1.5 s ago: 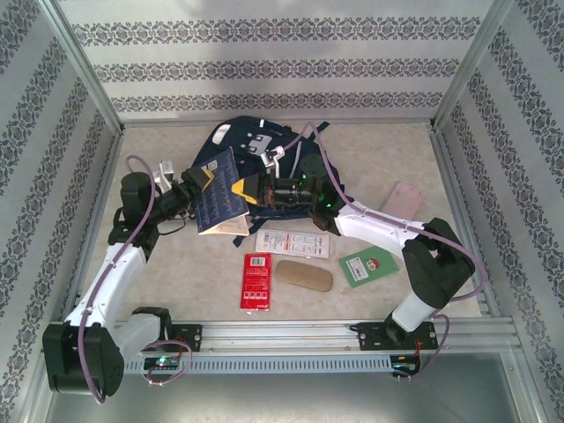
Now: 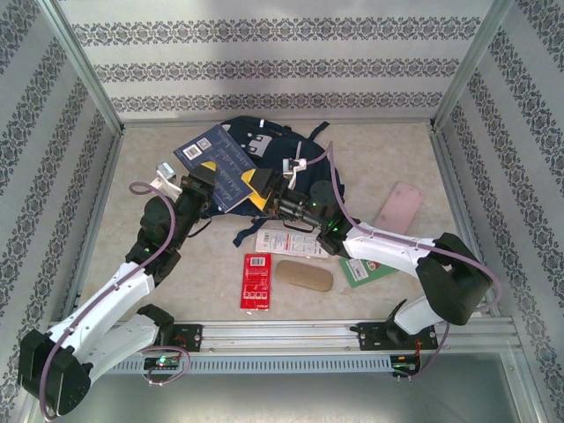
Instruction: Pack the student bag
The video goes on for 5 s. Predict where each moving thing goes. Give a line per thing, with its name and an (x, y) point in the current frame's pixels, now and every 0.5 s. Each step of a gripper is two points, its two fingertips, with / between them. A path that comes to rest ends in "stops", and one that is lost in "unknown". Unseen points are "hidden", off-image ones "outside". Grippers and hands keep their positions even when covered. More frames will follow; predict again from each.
dark blue book: (218, 168) (218, 164) (218, 159) (216, 158) (260, 161) (316, 165) (358, 176) (375, 195) (372, 200) (363, 196) (319, 183)
robot's left gripper: (213, 166)/(213, 164) (207, 155)/(208, 153) (209, 156)/(210, 154) (211, 156)/(212, 154) (213, 157)/(213, 155) (220, 157)/(233, 145) (283, 151)/(301, 150) (294, 166)/(309, 167) (301, 170)/(302, 170) (289, 153)/(290, 153) (264, 132)/(264, 132)
robot's right gripper: (244, 176)/(247, 191) (259, 185)/(265, 199) (255, 179)/(255, 190) (240, 161)/(237, 173) (240, 165)/(240, 167) (294, 166)/(295, 168) (381, 185)/(383, 187) (383, 201)/(384, 202) (377, 205)/(379, 207) (372, 202)/(374, 203) (330, 187)/(331, 189)

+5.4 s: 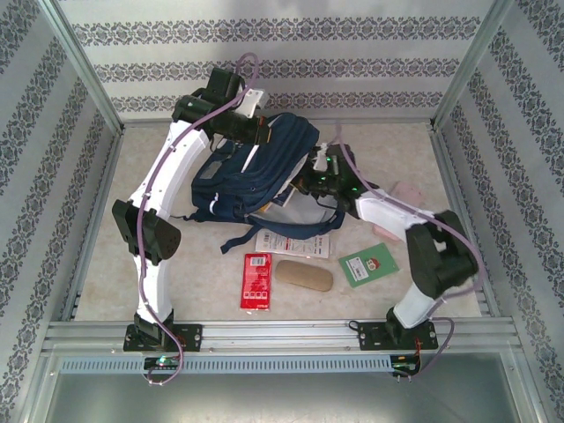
navy blue backpack: (264, 176) (260, 172) (251, 171) stops
tan glasses case: (304, 276) (304, 276) (304, 276) (304, 276) (304, 276) (304, 276) (305, 277) (310, 248) (327, 233) (344, 219) (361, 204)
robot's left gripper: (267, 137)/(267, 137) (260, 130)/(260, 130) (248, 129)/(248, 129) (246, 139)/(254, 136) (227, 187)/(240, 182) (225, 203)/(238, 199) (228, 205)/(240, 201) (229, 192)/(244, 187) (259, 159)/(274, 154) (275, 165)/(288, 161) (286, 171)/(289, 171)
robot's right gripper: (283, 176)/(285, 178) (246, 171)/(256, 178) (265, 173)/(284, 178) (278, 227)/(297, 226) (280, 273)/(304, 258) (295, 286)/(316, 263) (300, 286)/(313, 271) (303, 253)/(318, 243) (347, 207)/(362, 213) (352, 202)/(365, 210) (351, 201)/(363, 209)

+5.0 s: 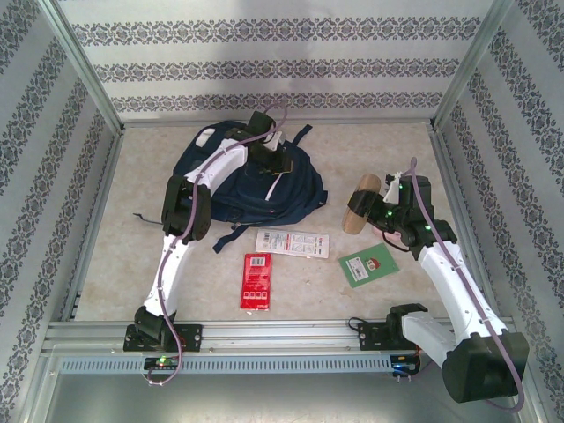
navy blue backpack: (250, 174) (250, 173) (250, 171) (248, 168) (246, 164) (243, 162) stops
tan glasses case: (361, 204) (337, 191) (313, 177) hidden hidden hidden hidden hidden hidden hidden hidden
robot's left gripper: (286, 171)/(290, 171) (280, 156)/(281, 156) (256, 130)/(256, 130) (255, 126)/(255, 125) (247, 118)/(248, 117) (241, 115)/(242, 115) (240, 122)/(240, 121) stops
robot's right gripper: (351, 201)/(363, 209) (349, 200)/(361, 209) (314, 179)/(325, 188) (272, 160)/(280, 171) (240, 137)/(252, 156) (244, 143)/(263, 157) (286, 187)/(304, 193) (263, 257)/(275, 259) (262, 268)/(273, 270) (258, 268)/(263, 270) (260, 263)/(260, 263)

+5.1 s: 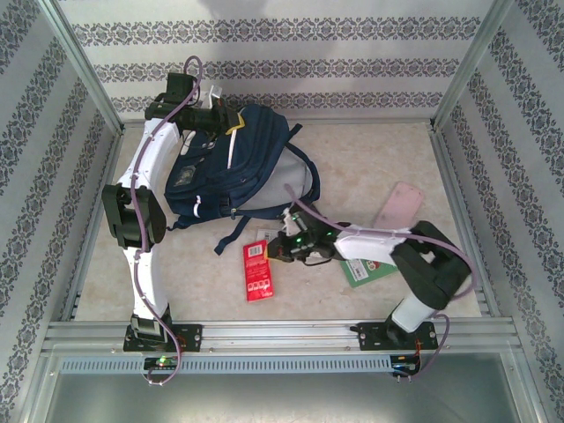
navy blue backpack: (241, 165) (240, 164) (240, 164) (240, 163) (240, 164) (240, 171) (243, 183) stops
red stationery packet: (258, 271) (271, 213) (281, 167) hidden hidden hidden hidden hidden hidden hidden hidden
robot's left gripper: (242, 124)/(242, 124) (241, 121)/(241, 120) (240, 119)/(240, 119) (240, 119)/(240, 118) (236, 117)/(236, 117) (254, 141)/(255, 141) (265, 161)/(265, 160) stops
robot's right gripper: (266, 255)/(267, 255) (312, 199)/(312, 199) (289, 157)/(289, 157) (228, 160)/(235, 168) (242, 154)/(258, 164) (299, 196)/(315, 205) (314, 244)/(333, 255) (312, 246)/(330, 260) (310, 241)/(328, 254) (302, 253)/(320, 267) (305, 249)/(320, 266)

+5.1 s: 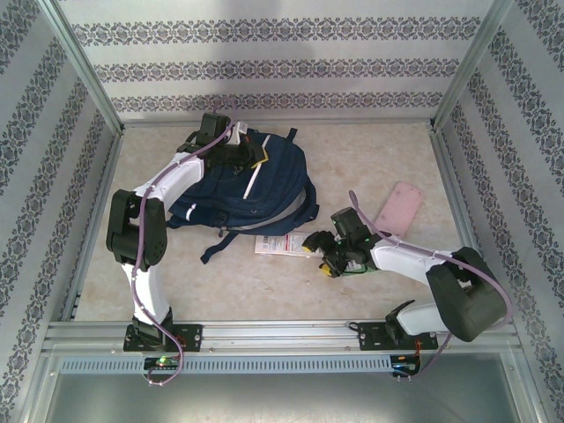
navy blue backpack: (243, 183) (243, 183) (243, 183) (244, 183) (248, 181) (250, 180) (251, 178) (252, 174) stops
long white stationery packet: (293, 243) (291, 243) (292, 244) (293, 244) (298, 246) (302, 250) (311, 243) (313, 219) (298, 193) (285, 168) hidden
robot's left gripper: (267, 158)/(267, 158) (267, 158)/(267, 158) (267, 158)/(267, 158) (267, 156)/(267, 156) (260, 140)/(261, 139) (260, 139)/(260, 139) (260, 140)/(261, 140) (258, 127)/(258, 127) (260, 128)/(261, 128) (263, 124)/(264, 124) (264, 122)/(265, 122)
robot's right gripper: (305, 248)/(320, 265) (305, 237)/(318, 254) (302, 217)/(314, 231) (306, 226)/(307, 227) (318, 227)/(318, 227) (319, 232)/(321, 236) (322, 236)/(322, 236) (344, 198)/(344, 199) (339, 159)/(339, 160) (298, 152)/(298, 152) (261, 164)/(272, 177)

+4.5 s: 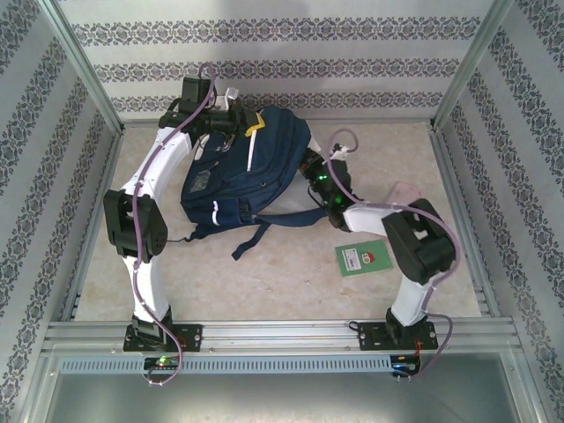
navy blue backpack: (253, 171) (252, 172) (252, 173) (251, 177) (251, 188) (251, 189) stops
small green notebook: (364, 258) (364, 258) (364, 258) (364, 258) (364, 258) (360, 258) (344, 257) (319, 256) (318, 256) (309, 245) (309, 245)
robot's left gripper: (263, 124)/(264, 124) (265, 123)/(265, 122) (260, 121)/(260, 121) (258, 136)/(258, 135) (270, 161)/(271, 160) (273, 163)/(274, 163) stops
robot's right gripper: (301, 150)/(301, 151) (261, 164)/(271, 176) (277, 167)/(294, 182) (302, 174)/(326, 180) (357, 214)/(384, 230) (363, 239)/(387, 259) (338, 246)/(361, 265) (319, 251)/(340, 268) (325, 254)/(339, 266) (322, 238)/(332, 249) (314, 236)/(322, 246)

